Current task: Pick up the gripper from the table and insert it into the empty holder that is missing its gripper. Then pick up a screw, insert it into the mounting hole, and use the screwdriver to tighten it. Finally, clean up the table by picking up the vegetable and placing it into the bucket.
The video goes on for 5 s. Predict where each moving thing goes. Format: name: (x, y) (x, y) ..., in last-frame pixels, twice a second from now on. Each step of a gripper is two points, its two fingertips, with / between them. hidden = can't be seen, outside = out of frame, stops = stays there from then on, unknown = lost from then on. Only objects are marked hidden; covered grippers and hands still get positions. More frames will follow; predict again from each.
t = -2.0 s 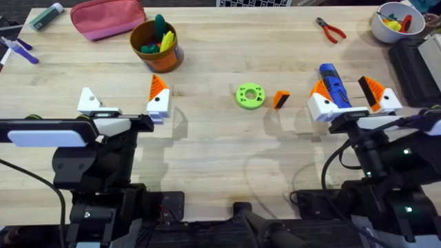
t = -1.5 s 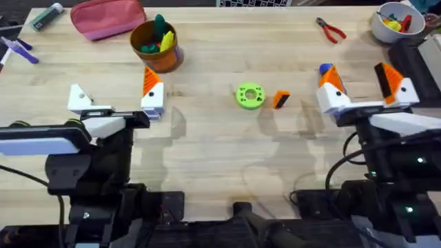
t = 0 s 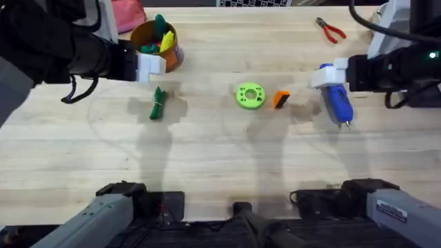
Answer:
robot's left gripper: (114, 63)/(155, 66) (141, 93)/(172, 96) (151, 105)/(174, 107) (164, 105)/(164, 105) (167, 82)/(167, 82) (125, 58)/(167, 66) (123, 55)/(166, 63) (128, 42)/(171, 50) (123, 30)/(170, 40) (146, 55)/(188, 71) (186, 77)/(217, 111)

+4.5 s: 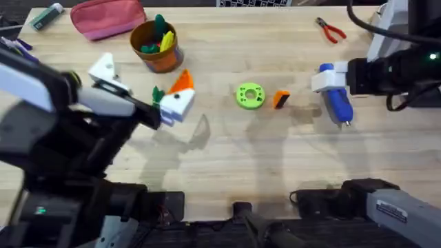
robot's left gripper: (146, 55)/(188, 71) (186, 77)/(217, 111) (199, 98)/(222, 128) (214, 119)/(228, 159) stops
robot's right gripper: (319, 88)/(355, 87) (319, 88)/(355, 87) (319, 88)/(355, 87) (319, 88)/(355, 87) (319, 88)/(355, 87) (319, 88)/(355, 87) (319, 88)/(355, 87) (319, 88)/(355, 87) (308, 83)/(340, 85) (288, 92)/(323, 98) (280, 89)/(316, 95)

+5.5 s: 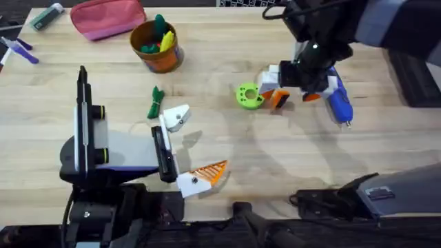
orange gripper finger: (281, 99) (281, 99) (281, 99) (281, 98) (281, 86) (249, 84) (225, 101) (224, 117) (217, 114) (215, 122) (209, 126)
robot's right gripper: (271, 96)/(303, 99) (270, 98)/(296, 99) (279, 99)/(287, 99) (283, 98)/(283, 98) (289, 79)/(289, 79) (250, 88)/(250, 88) (233, 103)/(233, 103) (233, 119)/(233, 119) (227, 114)/(227, 114) (226, 119)/(226, 119) (218, 125)/(218, 125)

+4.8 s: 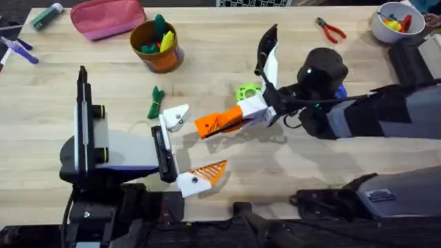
orange gripper finger: (212, 125) (204, 126) (198, 124) (197, 120) (192, 119) (189, 118) (187, 117) stops
robot's right gripper: (221, 124)/(221, 124) (212, 123)/(212, 123) (207, 122)/(207, 122) (206, 118)/(206, 118) (201, 118)/(201, 118) (197, 117)/(197, 117) (194, 118)/(194, 118) (192, 118)/(192, 118) stops

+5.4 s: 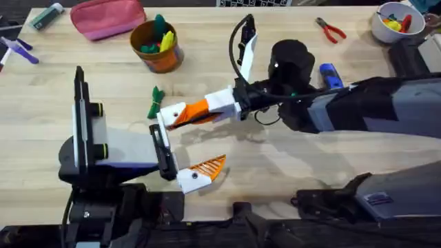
robot's right gripper: (191, 116)/(191, 116) (186, 115)/(193, 122) (185, 114)/(194, 124) (233, 91)/(254, 101) (253, 100)/(284, 94) (253, 99)/(274, 92) (256, 100)/(265, 96) (257, 98)/(262, 95) stops

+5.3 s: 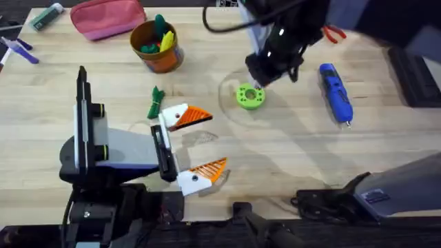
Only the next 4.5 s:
small dark screw: (260, 88) (260, 63) hidden hidden hidden hidden hidden hidden hidden hidden
robot's right gripper: (262, 84)/(262, 84) (252, 49)/(252, 49) (216, 58)/(216, 58) (198, 86)/(198, 86) (181, 108)/(181, 108) stops

